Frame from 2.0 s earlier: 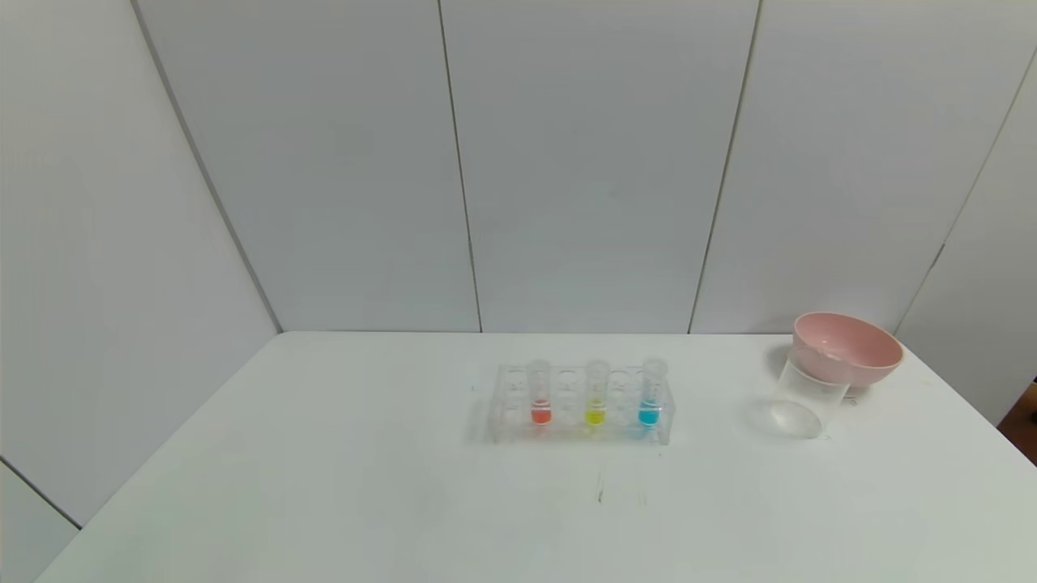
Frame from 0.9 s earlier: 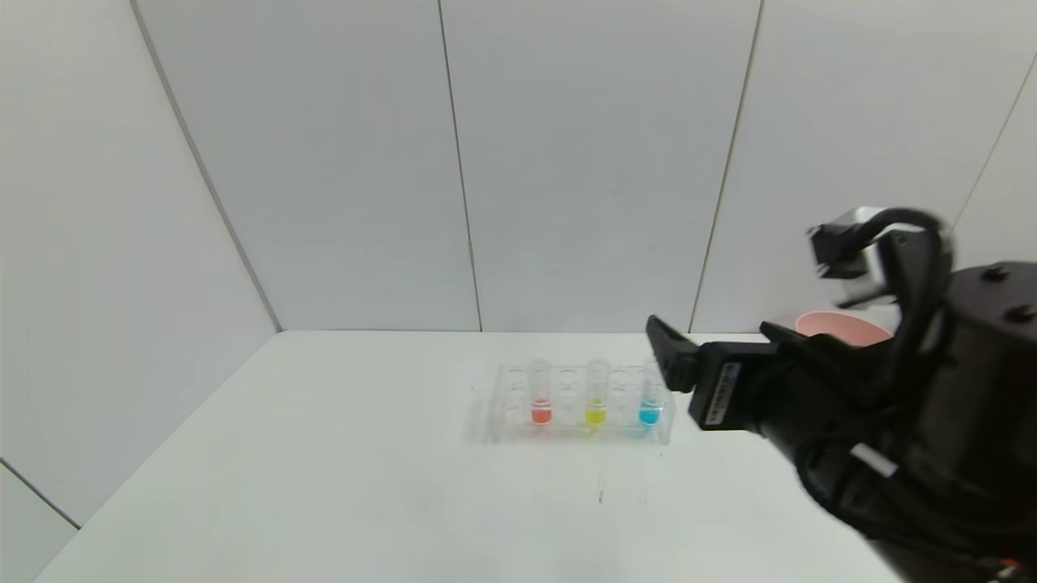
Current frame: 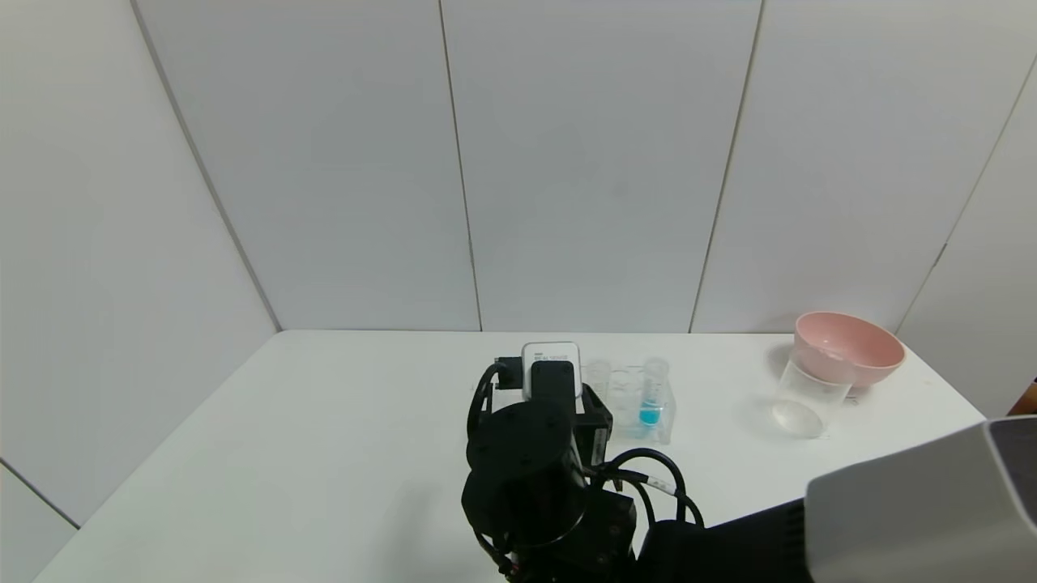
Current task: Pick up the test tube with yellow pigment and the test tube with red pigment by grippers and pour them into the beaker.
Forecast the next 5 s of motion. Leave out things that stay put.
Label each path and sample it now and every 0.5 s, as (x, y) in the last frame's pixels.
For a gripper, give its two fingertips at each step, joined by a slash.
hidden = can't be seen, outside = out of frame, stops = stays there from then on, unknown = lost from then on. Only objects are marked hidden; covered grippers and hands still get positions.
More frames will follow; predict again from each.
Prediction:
test tube with red pigment: hidden hidden hidden hidden hidden hidden hidden (941, 253) (949, 267) (935, 297) (912, 304)
robot's right gripper: (498, 388)/(587, 387) (506, 386)/(580, 385) (512, 380)/(574, 379) (529, 383)/(548, 383) (528, 368)/(547, 368) (515, 310)/(538, 312) (626, 288)/(649, 291) (844, 260)/(869, 264) (939, 258)/(964, 253) (907, 297)/(928, 286) (891, 314)/(907, 298)

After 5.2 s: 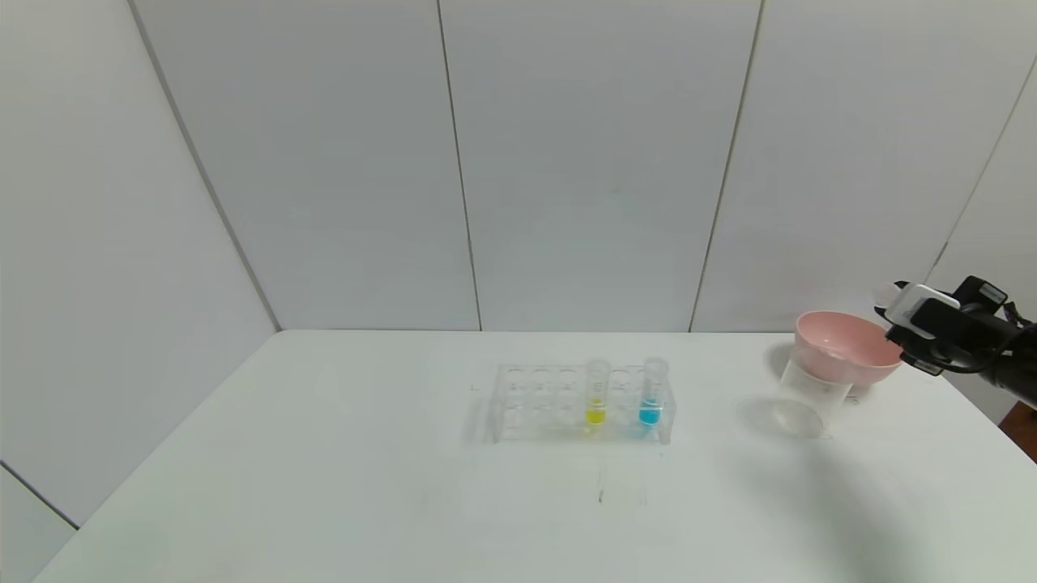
test tube with red pigment: (904, 304) (894, 311) (886, 307) (887, 299) (891, 290) (894, 281) (892, 277) (863, 316) (854, 345) stops
robot's right gripper: (882, 310)/(897, 293) (878, 317)/(888, 299) (870, 314)/(877, 297) (872, 307)/(877, 290) (874, 304)/(878, 287) (873, 283)/(886, 266) (876, 273)/(897, 272) (848, 308)/(868, 308) (832, 311)/(881, 313) (867, 263)/(935, 267) (822, 258)/(902, 270)

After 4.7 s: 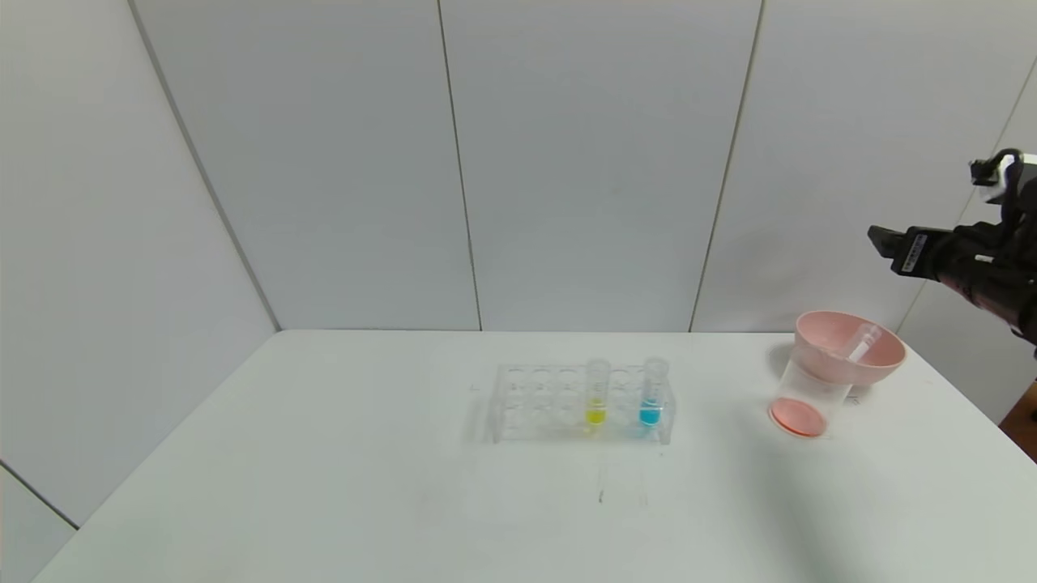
test tube with yellow pigment: (596, 397) (596, 397) (596, 397) (596, 397) (596, 397) (596, 397) (596, 397) (597, 392) (598, 385) (599, 377) (616, 352)
robot's right gripper: (871, 239)/(945, 246) (793, 302)/(879, 312) (706, 425)/(796, 413) (617, 450)/(702, 430) (569, 431)/(647, 417) (569, 405)/(642, 398) (559, 399)/(626, 393) (577, 394)/(622, 392) (583, 392)/(613, 390) (585, 370)/(604, 370) (587, 347)/(607, 347)

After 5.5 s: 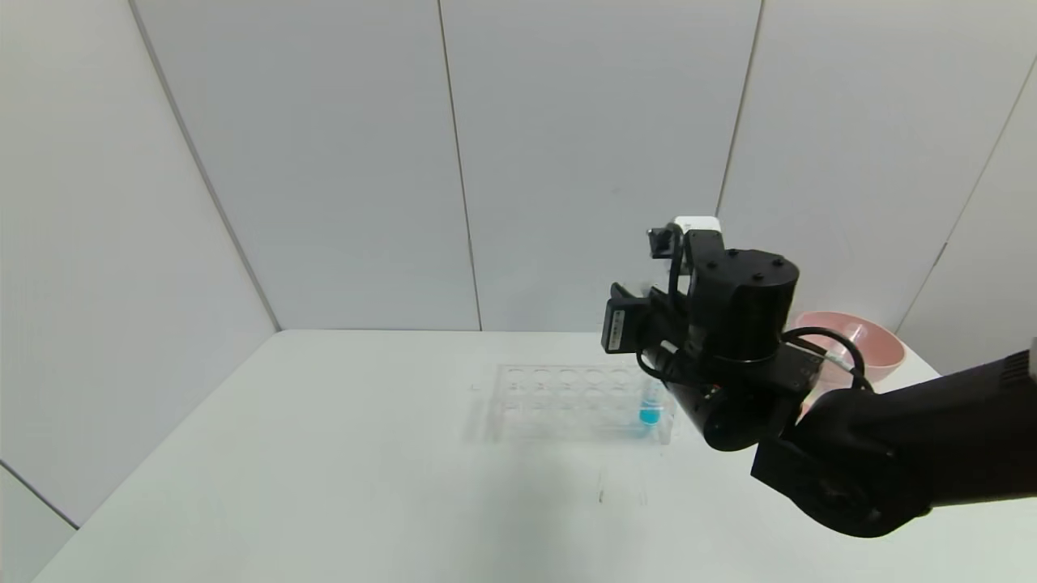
test tube with yellow pigment: (638, 321) (760, 287) (879, 302) (943, 309) (925, 323) (913, 329) (908, 327) (905, 322) (902, 317) stops
robot's right gripper: (614, 295)/(637, 295) (729, 254)/(753, 254) (853, 286)/(878, 285) (920, 305)/(944, 296) (897, 312)/(917, 298) (881, 326)/(899, 311) (878, 324)/(896, 310) (875, 316)/(892, 301) (874, 312)/(891, 296) stops

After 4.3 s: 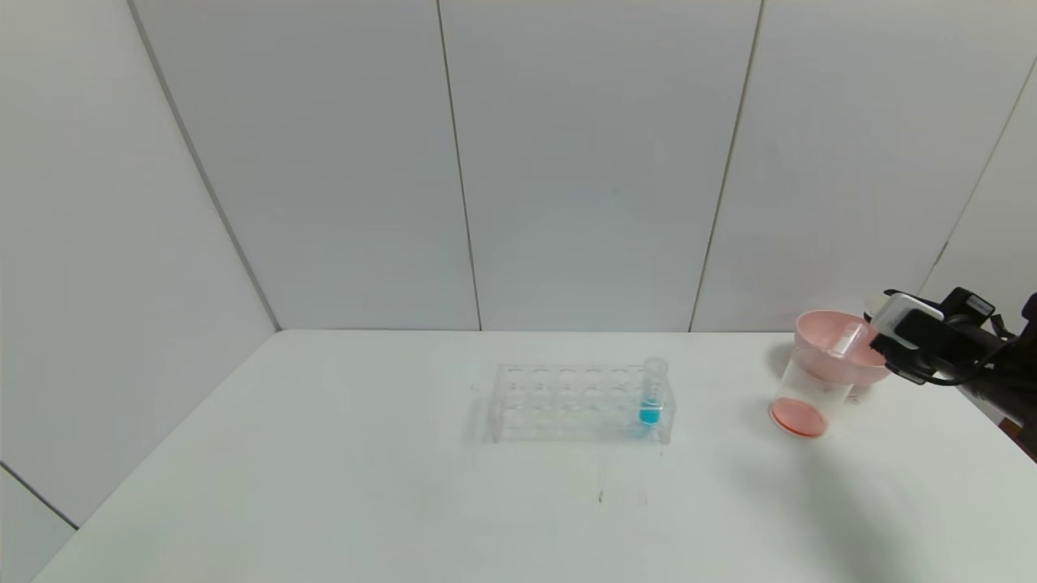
test tube with yellow pigment: (899, 316) (896, 316) (892, 315) (888, 314) (889, 319) (887, 321) (884, 317) (881, 310) (876, 302) stops
robot's right gripper: (871, 315)/(886, 298) (873, 316)/(885, 298) (869, 317)/(880, 299) (870, 320)/(879, 302) (872, 324)/(880, 306) (869, 329)/(876, 310) (868, 323)/(875, 305) (865, 315)/(872, 296) (858, 307)/(864, 288) stops

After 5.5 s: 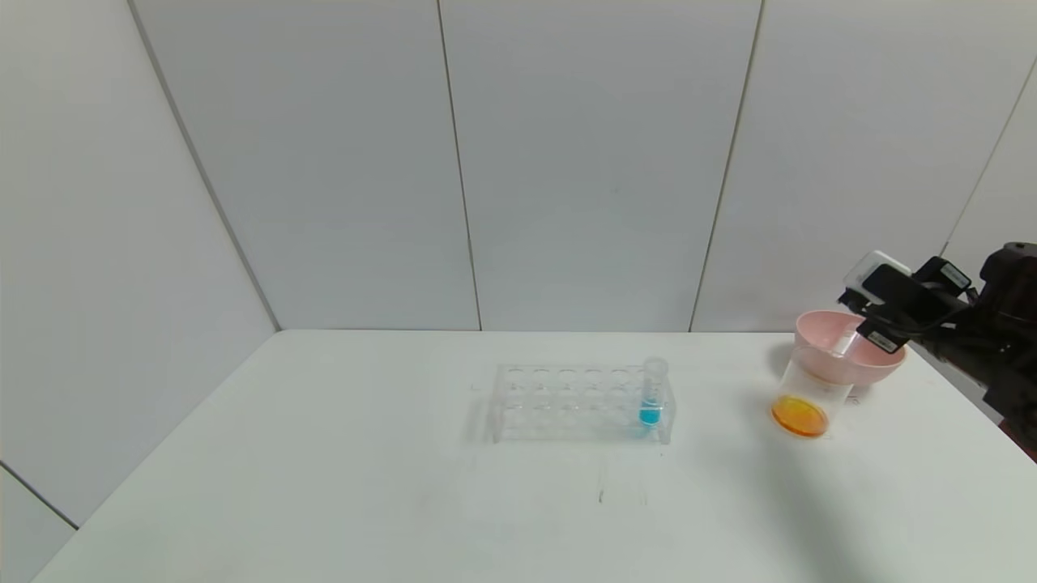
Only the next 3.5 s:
test tube with yellow pigment: (873, 291) (857, 281) (845, 288) (844, 299) (847, 317) (843, 336) stops
robot's right gripper: (854, 288)/(870, 273) (835, 269)/(855, 266) (822, 279)/(841, 278) (832, 283)/(851, 283) (829, 295)/(862, 295) (839, 286)/(893, 287) (935, 204)/(1020, 208) outside

